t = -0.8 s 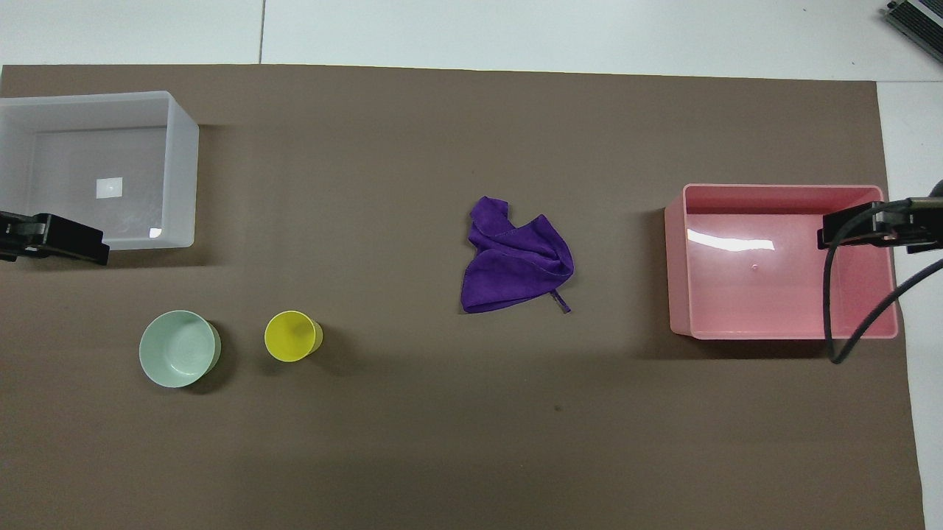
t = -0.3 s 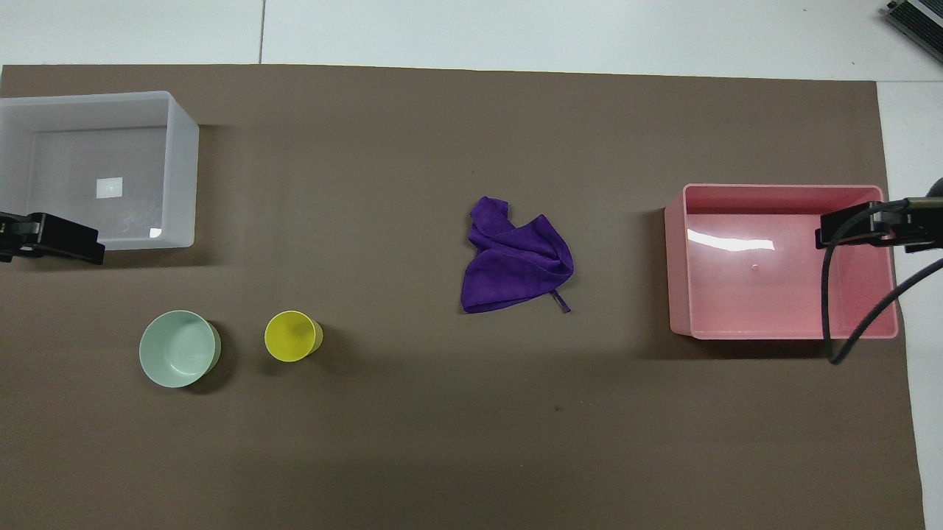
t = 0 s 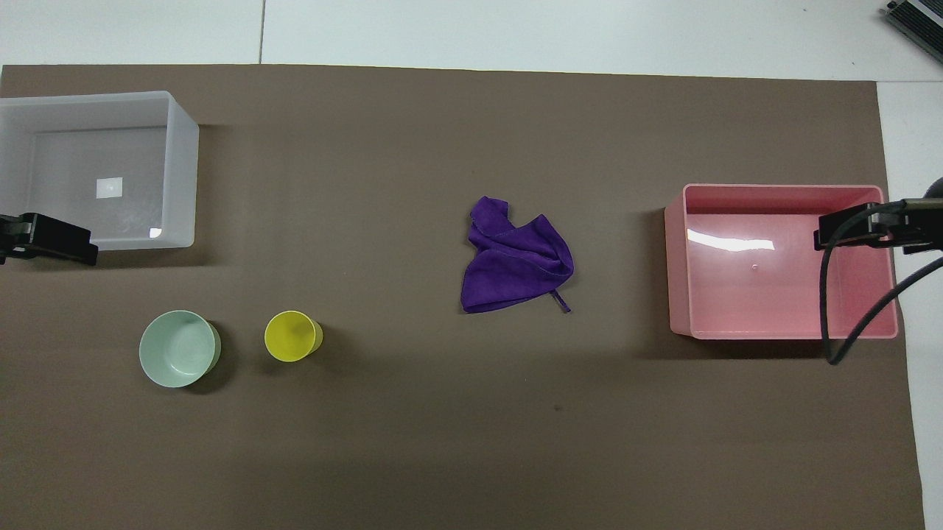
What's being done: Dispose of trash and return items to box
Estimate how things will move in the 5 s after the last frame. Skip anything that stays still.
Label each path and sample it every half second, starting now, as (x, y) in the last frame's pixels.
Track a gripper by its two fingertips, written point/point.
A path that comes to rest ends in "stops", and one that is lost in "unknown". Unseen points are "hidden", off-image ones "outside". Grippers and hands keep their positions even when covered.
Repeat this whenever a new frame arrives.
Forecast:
mint green bowl: (180, 349) (180, 349) (180, 349) (180, 349) (180, 349) (168, 332) (131, 306) (72, 253) (47, 197) (72, 179) (106, 183)
purple cloth: (516, 261) (516, 261) (516, 261) (516, 261) (516, 261) (516, 261) (516, 260) (523, 257) (542, 252) (609, 246) (776, 245)
robot's left gripper: (86, 254)/(1, 253) (59, 297)/outside (105, 318)/(35, 327) (167, 345)/(110, 350) (167, 344)/(115, 348) (156, 341)/(150, 342) (112, 312)/(110, 312) (32, 265)/(29, 265) (35, 189)/(33, 190) (74, 191)/(70, 193) (56, 154)/(11, 167)
robot's right gripper: (906, 243)/(820, 240) (895, 245)/(811, 242) (816, 229)/(741, 229) (705, 222)/(642, 228) (608, 223)/(553, 231) (538, 238)/(488, 246) (524, 247)/(496, 251) (519, 256)/(517, 256) (556, 245)/(554, 244) (643, 231)/(640, 230) (832, 226)/(828, 225)

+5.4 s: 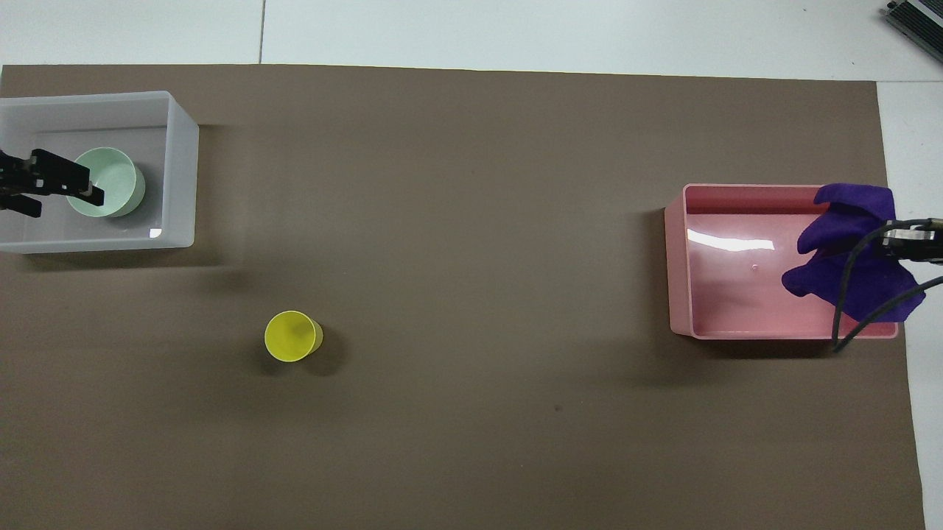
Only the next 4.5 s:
yellow cup: (293, 336) (293, 336) (293, 336) (293, 336) (272, 307) (149, 246) (59, 191) (74, 179) (97, 185) (98, 187)
purple cloth: (855, 256) (818, 268) (764, 262) stops
robot's left gripper: (103, 203)/(43, 213) (227, 310)/(171, 307) (283, 335)/(232, 331) (279, 338)/(256, 337) (261, 312)/(259, 312) (115, 244)/(113, 245) (13, 191)/(11, 192) (66, 187)/(64, 188) (89, 187)/(65, 196) (60, 151)/(2, 170)
robot's right gripper: (882, 252)/(879, 251) (817, 261)/(815, 260) (800, 258)/(772, 253) (800, 239)/(738, 231) (861, 235)/(784, 226) (929, 254)/(839, 241) (934, 259)/(842, 252) (919, 266)/(831, 264) (940, 275)/(851, 276) (934, 276)/(845, 277)

